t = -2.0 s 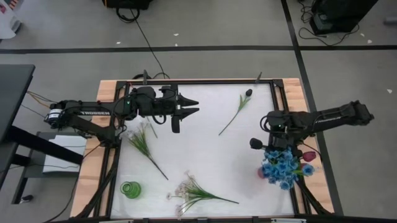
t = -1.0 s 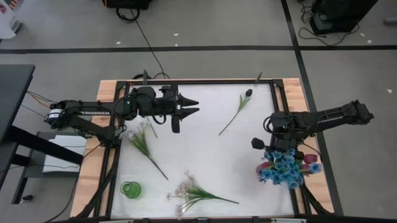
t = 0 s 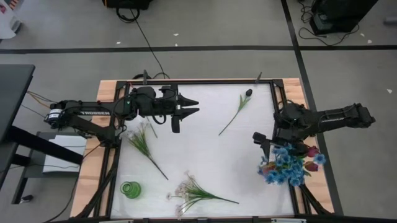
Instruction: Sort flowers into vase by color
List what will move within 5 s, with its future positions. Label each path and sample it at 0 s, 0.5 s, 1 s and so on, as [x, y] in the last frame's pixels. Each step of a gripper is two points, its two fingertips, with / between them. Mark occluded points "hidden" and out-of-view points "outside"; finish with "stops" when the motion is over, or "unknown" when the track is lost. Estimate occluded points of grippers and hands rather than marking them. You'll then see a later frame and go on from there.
blue flower bunch: [283, 164] [283, 161] [270, 157] [262, 159] [233, 142] [210, 133] [202, 138] [202, 127] [214, 93] [223, 65] [223, 64]
robot's left gripper: [199, 103]/[199, 109] [199, 103]/[199, 109] [199, 103]/[199, 109] [199, 103]/[199, 109] [199, 103]/[199, 109] [199, 103]/[199, 109] [199, 102]/[199, 108] [199, 101]/[199, 106] [197, 100]/[198, 104] [210, 98]/[211, 102] [226, 103]/[227, 108]
robot's right gripper: [285, 168]/[269, 164] [289, 160]/[273, 153] [282, 149]/[265, 140] [290, 155]/[276, 151] [241, 129]/[236, 122] [228, 137]/[229, 132] [223, 144]/[225, 139] [218, 148]/[220, 144] [214, 127]/[214, 127] [228, 91]/[228, 91] [222, 94]/[222, 94]

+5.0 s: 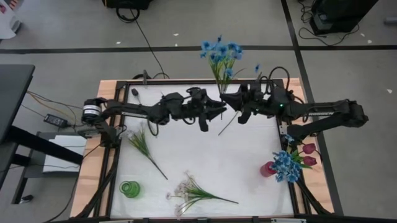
blue flower bunch: [223, 64] [232, 68] [240, 82] [246, 92] [257, 99] [273, 114] [279, 125] [282, 133] [283, 139] [282, 143] [278, 141]
dense blue flower bunch: [285, 165] [285, 165] [285, 165] [285, 165] [285, 165] [285, 165] [285, 166] [286, 166] [287, 167] [288, 168] [276, 164]
red tulip: [298, 155] [298, 155] [298, 155] [298, 155] [298, 155] [298, 155] [299, 156] [301, 157] [304, 159] [306, 162] [294, 163]
red tulip: [298, 164] [298, 164] [298, 164] [298, 164] [298, 164] [298, 164] [298, 164] [298, 163] [299, 164] [299, 165] [287, 165]
robot's left gripper: [226, 103]/[227, 108] [227, 109]/[228, 109] [226, 121]/[226, 121] [223, 124]/[224, 124] [219, 113]/[220, 119] [193, 101]/[196, 108] [179, 98]/[183, 104] stops
robot's right gripper: [222, 94]/[222, 94] [225, 97]/[225, 96] [234, 103]/[234, 98] [231, 105]/[231, 105] [249, 117]/[249, 117] [268, 131]/[268, 131] [275, 143]/[275, 143] [278, 148]/[278, 148] [279, 155]/[279, 155] [278, 158]/[278, 158] [267, 149]/[267, 149]

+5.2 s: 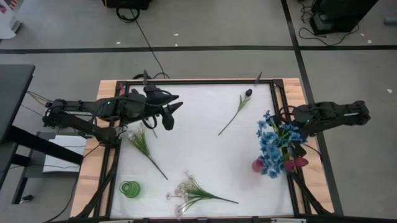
blue flower bunch: [276, 140] [272, 143] [269, 147] [267, 148] stops
dense blue flower bunch: [271, 163] [270, 166] [269, 169] [276, 172] stops
red tulip: [289, 163] [286, 162] [283, 161] [286, 161] [288, 158] [284, 155] [286, 159] stops
black tulip with leaves: [238, 110] [238, 110] [238, 110] [238, 110] [238, 110] [238, 110] [238, 110] [238, 110] [238, 110] [238, 110] [231, 105]
robot's left gripper: [179, 96]/[183, 102] [178, 94]/[182, 100] [178, 94]/[182, 100] [178, 94]/[181, 100] [176, 95]/[180, 102] [169, 94]/[173, 100] [166, 88]/[170, 93] [161, 94]/[165, 99] [160, 101]/[164, 105] [168, 103]/[171, 107] [167, 95]/[169, 99]
robot's right gripper: [269, 151]/[269, 151] [260, 155]/[260, 155] [262, 160]/[261, 159] [270, 162]/[264, 157] [277, 153]/[271, 145] [271, 120]/[271, 112] [250, 101]/[256, 97] [231, 92]/[239, 91] [235, 101]/[241, 101] [238, 106]/[245, 106] [234, 103]/[235, 103]

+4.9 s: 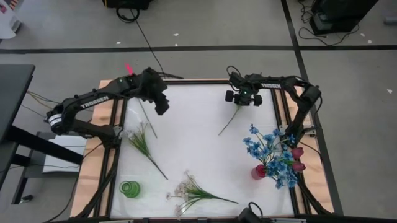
black tulip with leaves: [237, 109] [208, 88] [207, 90] [206, 92] [200, 90] [188, 91] [187, 94] [186, 99] [187, 101] [164, 112] [140, 133]
robot's left gripper: [166, 97]/[168, 101] [182, 90]/[184, 94] [205, 92]/[206, 99] [209, 97]/[209, 98] [203, 95]/[203, 95] [191, 95]/[191, 95] [190, 98]/[190, 99] [189, 104]/[189, 104] [189, 105]/[189, 106] [173, 113]/[173, 113] [142, 135]/[142, 135]
robot's right gripper: [237, 105]/[240, 106] [207, 84]/[208, 84] [205, 88]/[205, 88] [205, 92]/[205, 92] [219, 91]/[217, 85] [247, 108]/[244, 101] [256, 107]/[253, 99] [252, 109]/[250, 102] stops

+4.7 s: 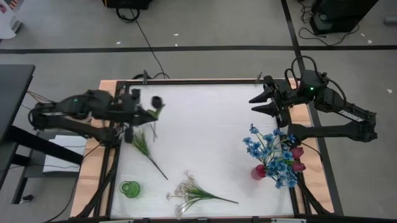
black tulip with leaves: [155, 116] [130, 145] [108, 171] [112, 173] [129, 173] [132, 186] stops
robot's left gripper: [159, 118]/[159, 118] [138, 153]/[138, 153] [109, 179]/[109, 179] [117, 179]/[116, 180] [132, 178]/[129, 181] [129, 179]/[122, 185] [135, 131]/[133, 138] [137, 115]/[139, 119] [162, 117]/[166, 119] [151, 113]/[155, 112] [140, 103]/[144, 101]

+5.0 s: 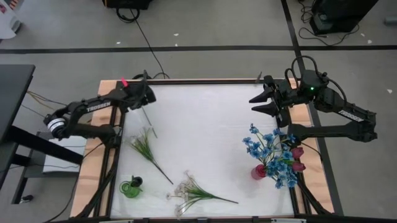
black tulip with bare stem: [143, 110] [142, 111] [142, 111] [143, 111] [144, 110] [142, 106] [145, 109] [137, 112] [98, 122] [95, 130] [103, 138]
robot's left gripper: [140, 103]/[144, 101] [141, 105]/[145, 103] [137, 105]/[141, 103] [136, 104]/[141, 102] [140, 104]/[143, 103] [142, 101]/[142, 101] [149, 103]/[149, 103] [146, 111]/[146, 111] [114, 129]/[113, 129] [100, 144]/[99, 144] [103, 149]/[103, 149]

